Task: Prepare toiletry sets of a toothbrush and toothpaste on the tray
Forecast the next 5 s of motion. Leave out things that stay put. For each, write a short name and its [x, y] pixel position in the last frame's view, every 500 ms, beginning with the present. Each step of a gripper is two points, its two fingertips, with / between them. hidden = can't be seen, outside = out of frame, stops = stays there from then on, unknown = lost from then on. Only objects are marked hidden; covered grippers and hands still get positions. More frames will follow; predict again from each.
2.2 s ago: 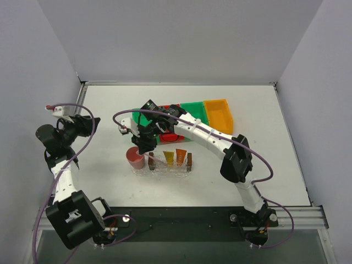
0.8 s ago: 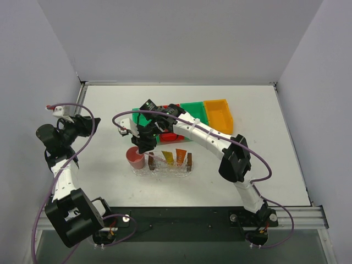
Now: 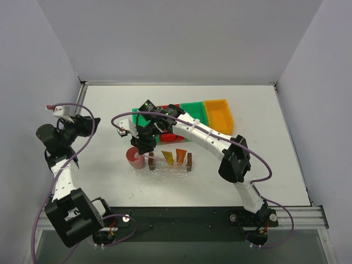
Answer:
robot's right gripper: [139, 154]/[138, 151] [139, 154]/[138, 150] [145, 161]/[143, 154] [153, 170]/[151, 162] [154, 169]/[151, 161] [154, 169]/[152, 162] [154, 168]/[152, 163] [154, 167]/[152, 164] [153, 166]/[152, 164] [147, 161]/[146, 159] [142, 159]/[142, 157]

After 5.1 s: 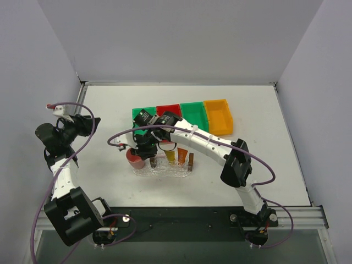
robot's left gripper: [90, 116]/[100, 118] [89, 116]/[99, 118] [89, 116]/[99, 118] [89, 116]/[99, 118] [89, 116]/[99, 118] [93, 119]/[102, 120] [95, 120]/[105, 123] [98, 123]/[107, 126] stops
robot's right gripper: [142, 159]/[141, 158] [137, 158]/[137, 157] [139, 152]/[139, 150] [143, 147]/[143, 146] [146, 146]/[146, 145] [147, 144]/[147, 143] [145, 145]/[145, 143] [145, 148]/[145, 147] [143, 151]/[143, 150] stops

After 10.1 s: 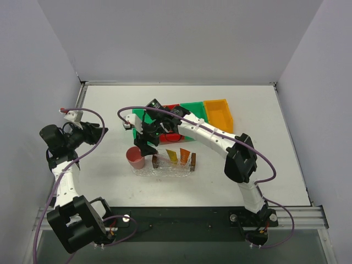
robot's left gripper: [99, 125]/[108, 128] [99, 124]/[108, 128] [100, 125]/[109, 129] [100, 129]/[110, 134] [99, 131]/[108, 136] [99, 133]/[109, 138] stops
robot's right gripper: [141, 155]/[141, 144] [146, 146]/[147, 133] [175, 141]/[179, 128] [204, 152]/[210, 141] [208, 153]/[211, 148] [205, 153]/[207, 150] [201, 157]/[203, 154] [198, 157]/[199, 155] [196, 159]/[198, 156] [195, 159]/[196, 156] [193, 160]/[195, 157]

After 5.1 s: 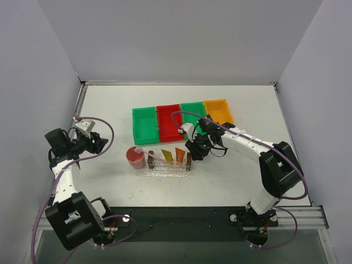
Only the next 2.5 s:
robot's left gripper: [99, 135]/[109, 140] [99, 135]/[109, 141] [99, 135]/[109, 140] [94, 130]/[106, 134] [85, 120]/[101, 121] [86, 107]/[103, 109]
robot's right gripper: [193, 160]/[194, 157] [192, 160]/[194, 157] [194, 158]/[196, 155] [209, 134]/[216, 129] [240, 109]/[261, 106] [247, 108]/[270, 107]

